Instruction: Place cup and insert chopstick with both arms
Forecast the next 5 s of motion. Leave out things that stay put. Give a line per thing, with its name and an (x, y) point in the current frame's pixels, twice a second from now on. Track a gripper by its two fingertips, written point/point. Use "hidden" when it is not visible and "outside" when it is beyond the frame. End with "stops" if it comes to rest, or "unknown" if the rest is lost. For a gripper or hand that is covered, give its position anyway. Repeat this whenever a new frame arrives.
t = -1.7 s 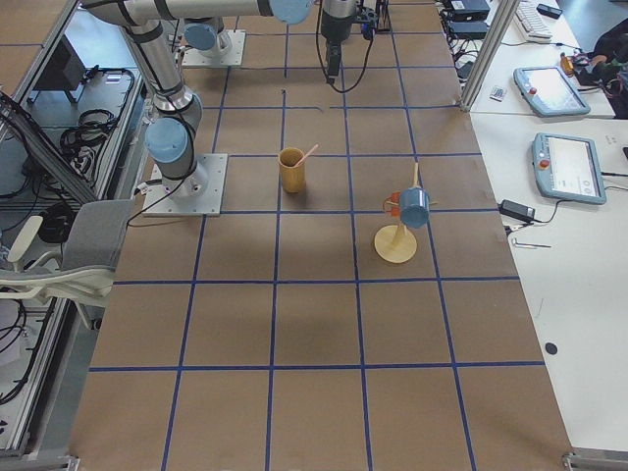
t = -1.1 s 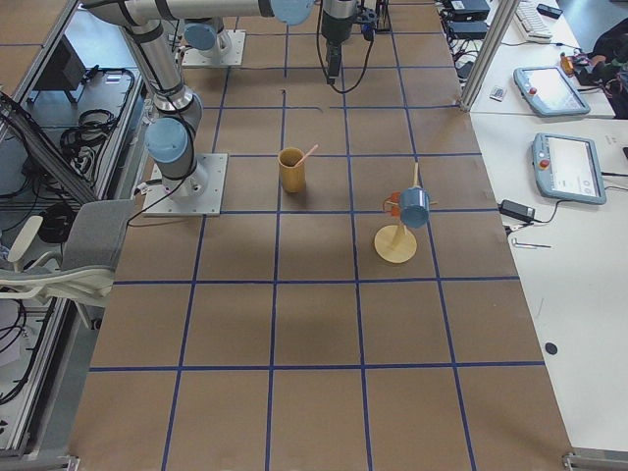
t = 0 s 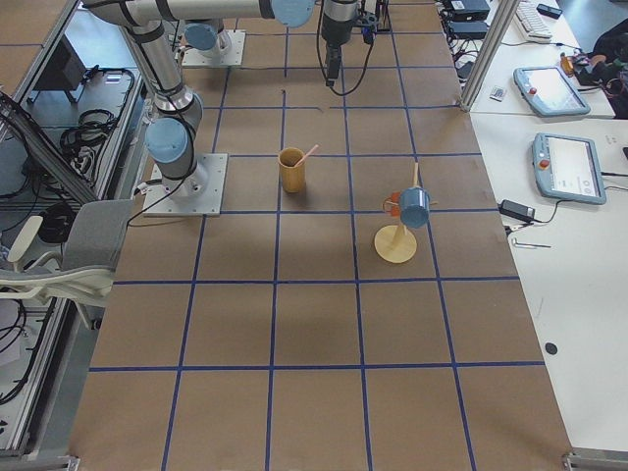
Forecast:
light blue cup: hidden hidden hidden hidden (335, 19) (335, 21) (336, 24) (341, 43) (345, 61) (346, 76) (346, 90)
robot's left gripper: outside outside outside/(335, 3) (329, 1)/(330, 11) (330, 5)/(331, 14) (330, 14)/(331, 18) (334, 19)/(334, 19) (338, 28)/(338, 28) (342, 58)/(343, 59) (340, 78)/(341, 79) (340, 76)/(343, 82)
robot's right gripper: (329, 65)/(329, 85) (329, 74)/(329, 92) (334, 91)/(328, 105) (338, 115)/(327, 129) (335, 125)/(322, 143) (321, 140)/(307, 156) (315, 145)/(302, 158) (312, 150)/(306, 156) (313, 152)/(309, 156) (316, 150)/(314, 152) (316, 137)/(314, 138)

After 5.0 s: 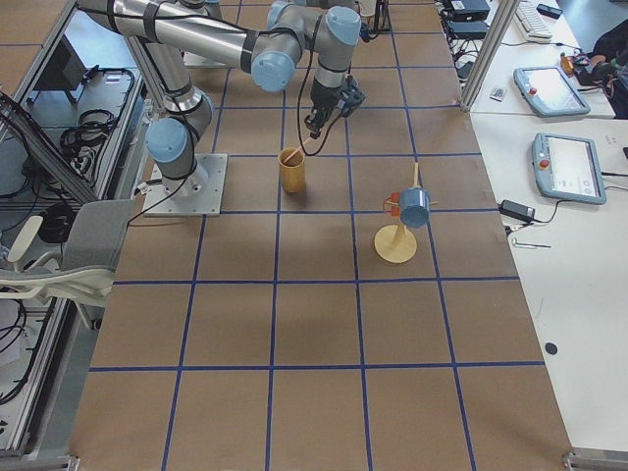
pink chopstick: (298, 149) (305, 135) (323, 113) (341, 91) (346, 65) (349, 61) (350, 65) (351, 70) (350, 77) (349, 83) (348, 87)
robot's left gripper: (340, 76)/(343, 82) (351, 30)/(354, 42) outside outside outside stops
robot's right gripper: (316, 137)/(314, 138) (323, 118)/(321, 120) (340, 99)/(339, 100) (352, 69)/(351, 70) (350, 37)/(349, 39) (357, 37)/(356, 39) (356, 41)/(355, 43) (359, 36)/(354, 44) (371, 28)/(363, 44) (369, 53)/(363, 69) (355, 76)/(353, 92)

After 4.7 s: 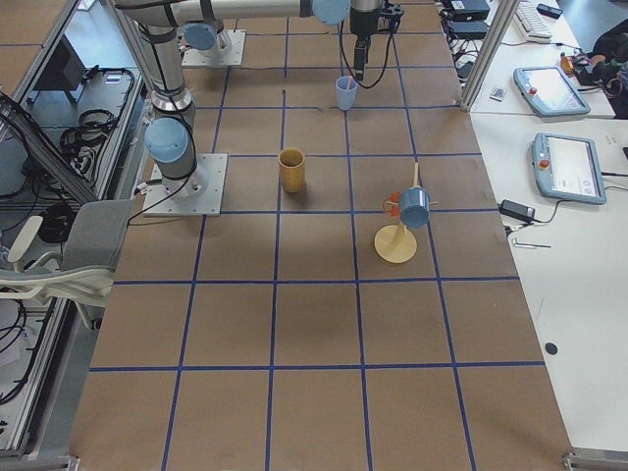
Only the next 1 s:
robot's right gripper: (363, 66)/(359, 82) (347, 78)/(345, 95) (339, 71)/(337, 89)

